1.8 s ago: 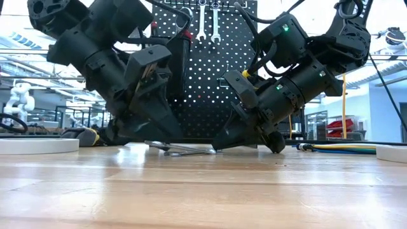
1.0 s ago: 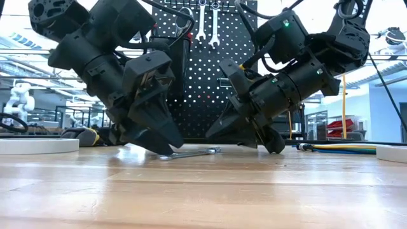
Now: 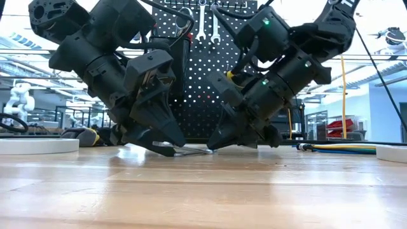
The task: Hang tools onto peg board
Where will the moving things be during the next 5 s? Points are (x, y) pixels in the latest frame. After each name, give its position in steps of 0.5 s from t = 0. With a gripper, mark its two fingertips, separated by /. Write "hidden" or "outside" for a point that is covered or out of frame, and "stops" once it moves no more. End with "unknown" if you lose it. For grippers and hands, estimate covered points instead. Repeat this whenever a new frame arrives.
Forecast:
larger silver combination wrench: (184, 148) (181, 150) (175, 148) (158, 137) (150, 133) hidden hidden hidden hidden hidden hidden
robot's left gripper: (160, 171)/(168, 164) (153, 175)/(161, 170) (156, 171)/(156, 171) (142, 137)/(142, 137) (128, 133)/(128, 133) (154, 37)/(154, 37) outside outside outside outside outside
robot's right gripper: (220, 160)/(220, 160) (221, 162)/(221, 162) (218, 159)/(218, 159) (197, 134)/(198, 134) (208, 117)/(211, 125) (230, 74)/(231, 83) outside outside outside outside outside

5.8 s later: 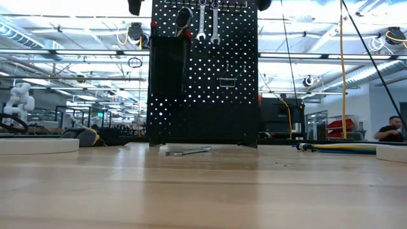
larger silver combination wrench: hidden (230, 4) (231, 8) (230, 14) (230, 20) (228, 23) stops
robot's left gripper: outside outside outside outside outside outside (174, 5)/outside (139, 66)/(136, 59) (143, 113)/(142, 108) (150, 126)/(148, 120) (150, 126)/(149, 120)
robot's right gripper: outside (228, 3)/(228, 4) (230, 12)/(230, 12) (227, 20)/(227, 21) (229, 25)/(229, 25) (231, 32)/(234, 37) (232, 21)/(234, 28) (243, 20)/(244, 30) (221, 78)/(224, 88) (213, 132)/(214, 133) (213, 133)/(213, 133)

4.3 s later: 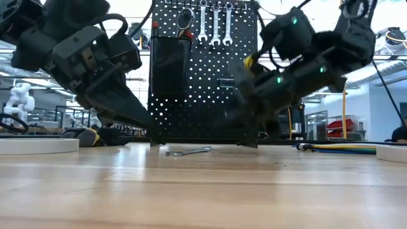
smaller silver combination wrench: (189, 151) (189, 151) (189, 151) (187, 152) (184, 152) (184, 152) (184, 151) (185, 151) (186, 152) (184, 151) (179, 147)
robot's left gripper: (150, 126)/(149, 120) (150, 126)/(148, 120) (153, 122)/(152, 115) (153, 122)/(152, 116) (151, 124)/(149, 117) (150, 124)/(149, 118) (151, 124)/(150, 118) (150, 135)/(154, 126) (159, 130)/(166, 122) (161, 128)/(168, 121) (157, 132)/(167, 122)
robot's right gripper: (212, 122)/(216, 125) (213, 133)/(213, 133) (213, 133)/(213, 133) (208, 135)/(208, 135) (200, 132)/(200, 132) (200, 137)/(200, 137) (203, 143)/(203, 143) (205, 147)/(205, 147) (208, 151)/(208, 151) (209, 154)/(209, 154) (206, 159)/(206, 159)

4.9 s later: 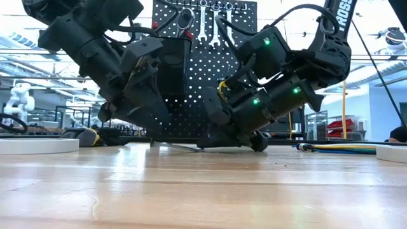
smaller silver combination wrench: (179, 147) (178, 147) (176, 147) (174, 147) (172, 148) (171, 148) (155, 141) (157, 123) (162, 41) (177, 1) hidden
robot's left gripper: (160, 129)/(169, 120) (159, 131)/(170, 122) (160, 150)/(171, 147) (160, 159)/(170, 158) (158, 161)/(165, 161) (160, 160)/(162, 160) (148, 144)/(149, 144) (146, 125)/(147, 124) (167, 45)/(168, 44) (170, 5)/(171, 3) outside
robot's right gripper: (206, 158)/(206, 158) (206, 159)/(206, 159) (206, 159)/(206, 159) (206, 160)/(206, 160) (205, 159)/(205, 159) (201, 154)/(201, 154) (199, 108)/(201, 110) (198, 55)/(200, 59) outside outside/(202, 0) outside

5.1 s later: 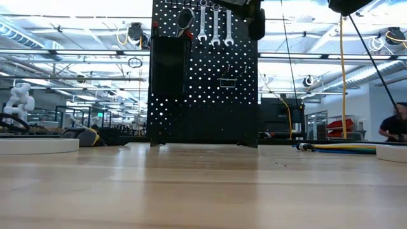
smaller silver combination wrench: hidden hidden hidden (205, 1) (211, 1) (239, 1) (245, 2) (238, 3) (240, 6) (243, 14) (242, 21)
robot's right gripper: outside outside outside outside outside outside (244, 10)/(244, 10) (237, 7)/(237, 7) (239, 8)/(239, 8) (241, 14)/(241, 14) (244, 26)/(244, 30)

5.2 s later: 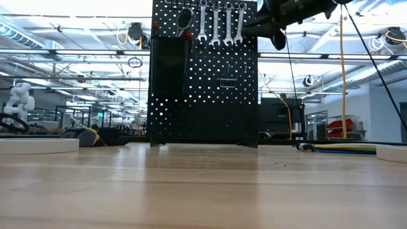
robot's left gripper: outside outside outside outside outside outside (51, 81)/(51, 72) (40, 121)/(39, 118) (69, 126)/(68, 125) (75, 124)/(75, 123) (75, 124)/(77, 123)
robot's right gripper: (244, 25)/(245, 31) (253, 20)/(255, 29) (255, 18)/(257, 28) (242, 7)/(243, 17) (215, 14)/(217, 26) (208, 17)/(210, 30) (210, 9)/(212, 24) (209, 12)/(211, 26) stops

